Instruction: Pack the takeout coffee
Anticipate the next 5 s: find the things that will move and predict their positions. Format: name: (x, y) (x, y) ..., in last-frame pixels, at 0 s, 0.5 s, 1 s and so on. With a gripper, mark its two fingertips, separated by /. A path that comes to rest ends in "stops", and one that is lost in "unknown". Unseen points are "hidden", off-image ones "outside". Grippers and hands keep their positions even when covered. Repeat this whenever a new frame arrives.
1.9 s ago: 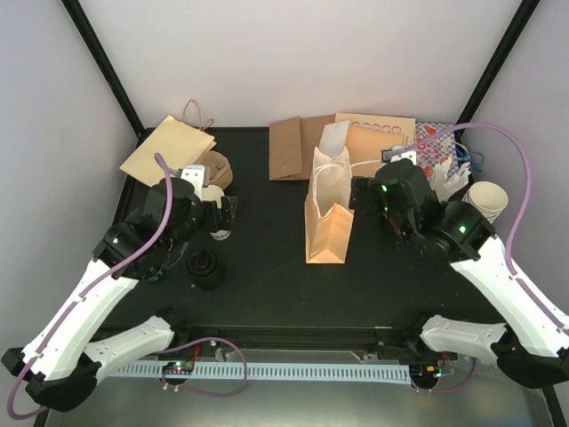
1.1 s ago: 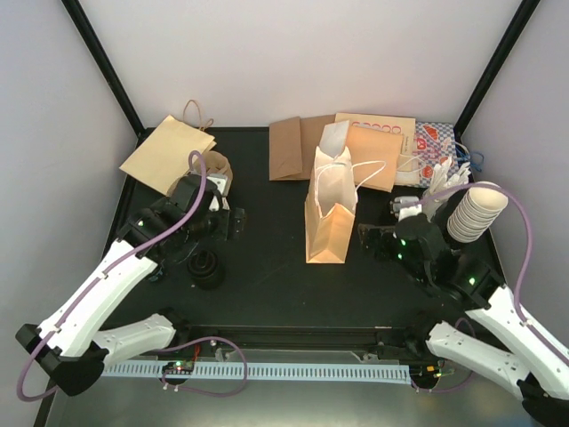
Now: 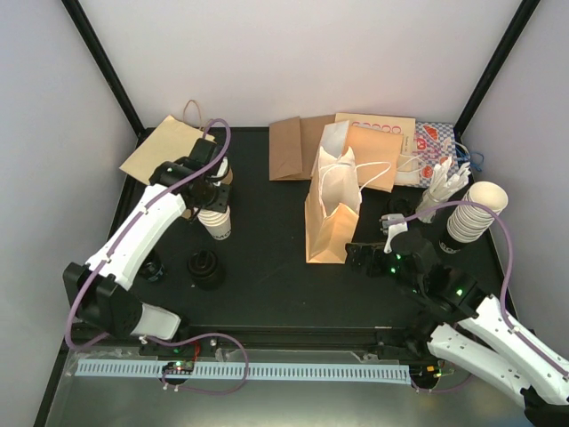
white paper cup: (213, 213) (213, 213) (211, 213) (207, 211) (204, 208) (208, 211) (207, 214) (206, 217) (208, 221) (206, 221) (200, 202)
white paper cup: (212, 210) (212, 210) (209, 209) (205, 207) (203, 204) (206, 208) (205, 211) (205, 213) (207, 217) (205, 217) (199, 198)
short stack of white cups: (217, 219) (217, 219) (214, 219) (209, 218) (207, 214) (211, 218) (210, 221) (208, 224) (210, 229) (208, 229) (205, 227)
robot's left gripper: (207, 198)/(223, 201) (213, 202)/(222, 204) (217, 205)/(218, 205) (212, 200)/(212, 200) (209, 198)/(209, 198) (212, 201)/(212, 201) (211, 203)/(211, 203) (213, 207)/(213, 207) (217, 209)/(217, 209) (213, 208)/(213, 208) (209, 193)/(209, 193)

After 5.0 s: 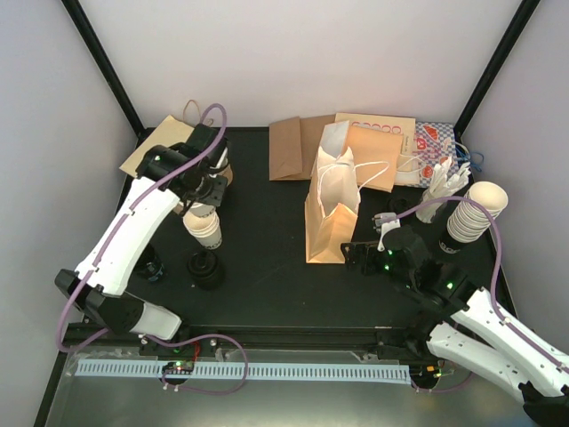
open paper bag with white handles: (332, 206) (332, 206) (332, 206) (332, 206) (332, 206) (332, 206) (332, 206) (331, 206) (321, 185) stops
white paper cup: (199, 200) (197, 189) (206, 189) (219, 204) (227, 216) (236, 220) (238, 221) (240, 224) (241, 227) (245, 232) (251, 236)
white paper cup: (198, 197) (195, 187) (203, 188) (217, 202) (225, 213) (233, 217) (236, 219) (237, 221) (238, 224) (243, 229) (249, 233)
robot's left gripper: (208, 192)/(208, 192) (198, 184)/(198, 184) (205, 184)/(205, 185) (217, 199)/(217, 199) (226, 207)/(226, 207) (234, 211)/(234, 211) (237, 213)/(237, 213) (239, 216)/(239, 216) (240, 218)/(241, 218) (245, 223)/(245, 223) (251, 226)/(251, 226)
robot's right gripper: (342, 246)/(373, 243) (341, 246)/(373, 243) (341, 246)/(373, 243) (343, 247)/(375, 244) (341, 251)/(372, 247) (339, 260)/(367, 256) (337, 263)/(359, 262) (335, 254)/(356, 256) (320, 229)/(343, 232) (313, 248)/(340, 241) (301, 265)/(326, 247)

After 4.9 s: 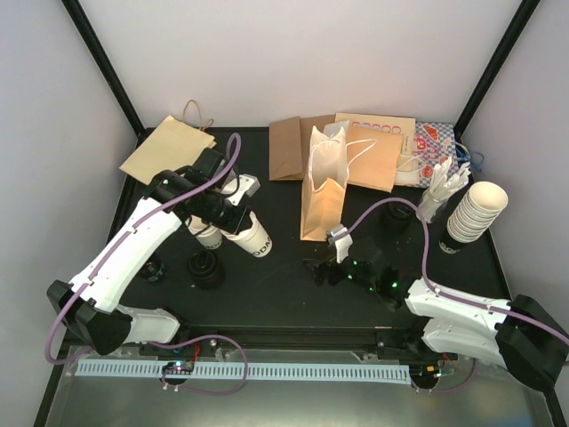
white paper cup: (250, 235) (260, 241) (267, 247) (269, 249) (271, 252) (276, 255) stops
white paper cup: (247, 232) (258, 238) (264, 244) (266, 246) (269, 248) (273, 252) stops
robot's left gripper: (250, 225)/(250, 225) (259, 232)/(259, 232) (265, 237)/(265, 237) (269, 240)/(269, 240) (269, 241)/(270, 241) (269, 237)/(270, 238) (266, 240)/(276, 247) (271, 246)/(276, 249) (270, 245)/(278, 251) (263, 239)/(277, 248) (270, 244)/(277, 248)
robot's right gripper: (303, 262)/(328, 245) (293, 272)/(314, 246) (290, 281)/(305, 249) (277, 278)/(290, 246) (279, 274)/(288, 253) (287, 280)/(295, 260) stops

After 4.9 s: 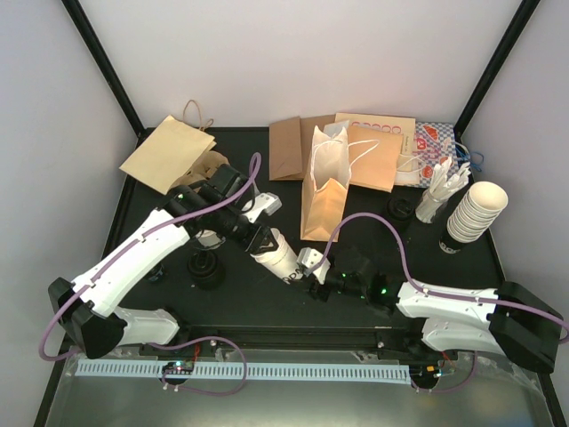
white paper cup: (277, 257) (277, 256) (277, 256) (276, 254) (280, 259) (287, 263) (291, 262) stops
white paper cup: (276, 254) (275, 252) (274, 251) (269, 245) (252, 227) (223, 208) (207, 206) (206, 215) (204, 221) stops
robot's left gripper: (270, 243)/(277, 248) (272, 249)/(276, 252) (273, 249)/(273, 249) (265, 242)/(265, 242) (250, 225)/(250, 225) (225, 207)/(225, 207) (213, 204)/(213, 204) (210, 209)/(210, 209) (210, 211)/(215, 213) (207, 203)/(221, 208) (191, 194)/(229, 204)
robot's right gripper: (289, 281)/(297, 261) (289, 281)/(297, 261) (288, 281)/(296, 261) (285, 275)/(294, 255) (292, 284)/(300, 264) (298, 287)/(306, 267) (301, 284)/(310, 265) stops

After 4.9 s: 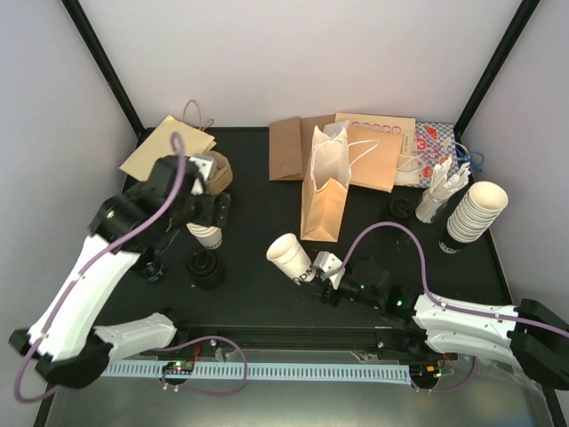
robot's left gripper: (191, 191)/(229, 201) (240, 222)/(264, 229) (262, 242)/(277, 244) (260, 246)/(276, 247) (270, 253)/(271, 253) (269, 253)/(269, 253) (271, 257)/(271, 257) (279, 258)/(279, 258) (282, 247)/(285, 248) (273, 241)/(293, 249) (231, 232)/(265, 241)
robot's right gripper: (300, 282)/(310, 262) (298, 283)/(307, 261) (298, 283)/(306, 261) (299, 282)/(307, 260) (297, 282)/(307, 257) (296, 282)/(312, 248) (309, 256)/(338, 238) (319, 252)/(353, 245) (323, 254)/(357, 249) (321, 256)/(354, 250) (316, 250)/(349, 241)

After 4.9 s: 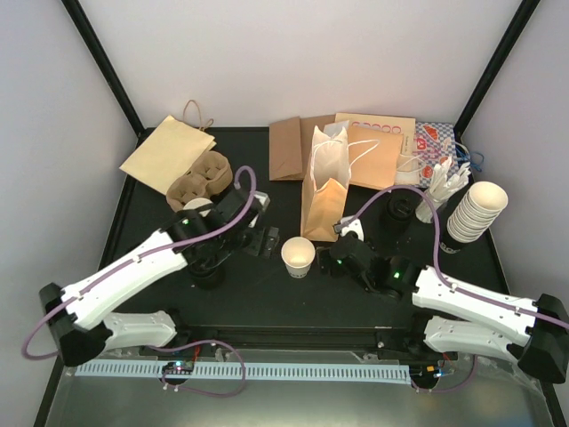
black cup lid: hidden (204, 263) (204, 263) (204, 263) (204, 263) (204, 263) (205, 263) (217, 259) (229, 256) (261, 258) (281, 256)
robot's left gripper: (243, 228)/(277, 239) (190, 247)/(226, 248) (184, 257)/(219, 255) (187, 261)/(218, 260) (189, 261)/(216, 260) (186, 261)/(213, 259) (187, 258)/(214, 256) (192, 257)/(219, 255) (210, 254)/(235, 253) (250, 252)/(273, 257) (269, 247)/(291, 256)
robot's right gripper: (317, 250)/(351, 242) (310, 254)/(343, 242) (308, 254)/(340, 241) (309, 254)/(341, 241) (309, 253)/(342, 240) (309, 253)/(342, 240) (306, 255)/(338, 242) (305, 255)/(337, 241) (305, 255)/(337, 241) (308, 250)/(340, 238) (318, 245)/(350, 237)

